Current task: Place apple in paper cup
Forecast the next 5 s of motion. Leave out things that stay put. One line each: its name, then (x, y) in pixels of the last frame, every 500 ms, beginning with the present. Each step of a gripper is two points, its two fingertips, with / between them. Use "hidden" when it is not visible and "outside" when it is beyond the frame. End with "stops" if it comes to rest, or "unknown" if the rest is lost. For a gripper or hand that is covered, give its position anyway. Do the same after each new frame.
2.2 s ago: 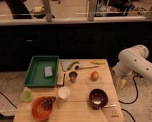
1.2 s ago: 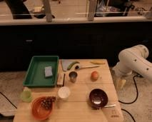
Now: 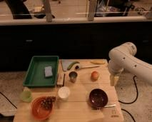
robot's right gripper: (113, 85)/(108, 69) (110, 84)/(105, 68) (107, 82)/(103, 67) (106, 82)/(102, 66) (105, 82)/(101, 67) (105, 82)/(101, 67) (104, 82)/(101, 67) (105, 81)/(102, 67) (105, 81)/(102, 67) stops

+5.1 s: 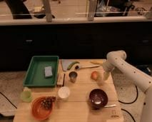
robot's right gripper: (105, 80)/(101, 67) (105, 80)/(100, 67) (105, 80)/(100, 67) (104, 80)/(99, 68) (104, 80)/(98, 68) (104, 80)/(98, 68) (104, 80)/(98, 69) (104, 81)/(97, 69) (104, 81)/(97, 69) stops

